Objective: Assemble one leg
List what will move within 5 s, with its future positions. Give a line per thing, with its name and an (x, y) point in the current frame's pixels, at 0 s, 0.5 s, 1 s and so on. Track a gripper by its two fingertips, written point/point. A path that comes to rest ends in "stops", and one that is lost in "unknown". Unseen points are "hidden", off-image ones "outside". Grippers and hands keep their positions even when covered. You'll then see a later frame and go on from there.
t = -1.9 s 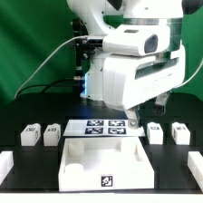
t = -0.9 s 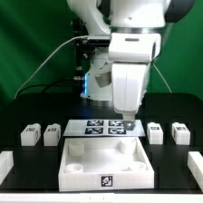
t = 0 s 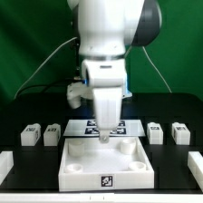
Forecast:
white square tabletop: (106, 164) (106, 164) (106, 165) (103, 166) (114, 168) (144, 173) (155, 175) stops
robot gripper: (104, 142)/(104, 128) (99, 157)/(99, 142) (99, 152)/(99, 148) (98, 152)/(98, 148) (108, 154)/(108, 151) (134, 161)/(133, 157) (144, 165)/(142, 158) (145, 170)/(141, 154) (145, 171)/(141, 154) (146, 163)/(145, 147) (161, 139)/(185, 125)

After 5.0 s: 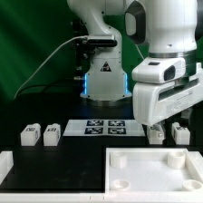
white table leg: (181, 134) (181, 134) (181, 134) (181, 134) (181, 134) (181, 134) (182, 133) (182, 133) (185, 121) (185, 111) (181, 105)
robot gripper: (161, 139)/(185, 125) (169, 134)/(201, 129) (169, 129)/(199, 125) (168, 124)/(198, 121) (168, 128)/(197, 125) (168, 138)/(197, 136) (174, 138)/(192, 137) (175, 138)/(191, 136) (180, 124)/(196, 122) (178, 108)/(197, 106) (170, 94)/(194, 91)

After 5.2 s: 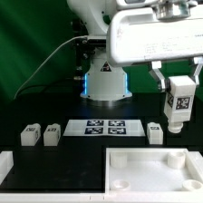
white table leg: (180, 103) (184, 115) (191, 135) (192, 155) (195, 160) (194, 165) stops
robot gripper: (167, 88)/(193, 85) (171, 99)/(197, 95) (177, 119)/(201, 115) (179, 137)/(201, 133) (183, 144)/(201, 139) (179, 149)/(201, 143) (174, 151)/(201, 143) (170, 152)/(201, 143) (170, 153)/(201, 143) (170, 141)/(201, 133) (175, 150)/(201, 140)

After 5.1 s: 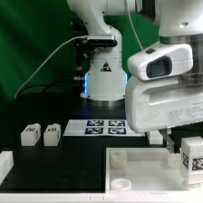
white table leg: (194, 165) (194, 165) (193, 166) (191, 166) (188, 166) (191, 166) (193, 166) (193, 166) (192, 166) (191, 166) (193, 167)
robot gripper: (176, 153)/(201, 143) (180, 158)/(201, 148) (183, 156)/(201, 151) (178, 155)/(200, 155) (172, 152)/(193, 157) (173, 149)/(193, 157) (172, 149)/(201, 153) (167, 154)/(201, 149) (172, 154)/(201, 152) (179, 152)/(199, 156) (182, 149)/(200, 160)

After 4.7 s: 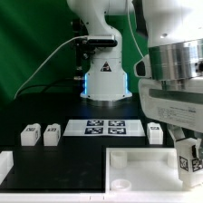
white table leg: (191, 166) (194, 167) (194, 167) (194, 167) (192, 167) (193, 168) (194, 168) (194, 168) (195, 168) (195, 169) (192, 169)
robot gripper: (182, 151)/(198, 158) (183, 148)/(201, 161) (179, 150)/(201, 158) (166, 157)/(201, 156) (179, 156)/(201, 156) (185, 155)/(200, 161) (188, 151)/(199, 167) (176, 151)/(201, 164) (173, 154)/(201, 160) (184, 155)/(201, 160) (178, 153)/(198, 163)

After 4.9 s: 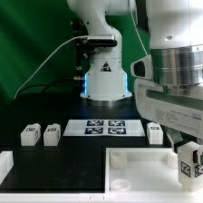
robot gripper: (179, 153)/(198, 163) (176, 154)/(200, 163) (173, 156)/(201, 162) (172, 158)/(201, 162) (177, 159)/(201, 163) (180, 157)/(199, 166) (184, 155)/(197, 172) (179, 154)/(200, 171) (171, 157)/(201, 167) (172, 160)/(201, 164) (182, 157)/(201, 167)

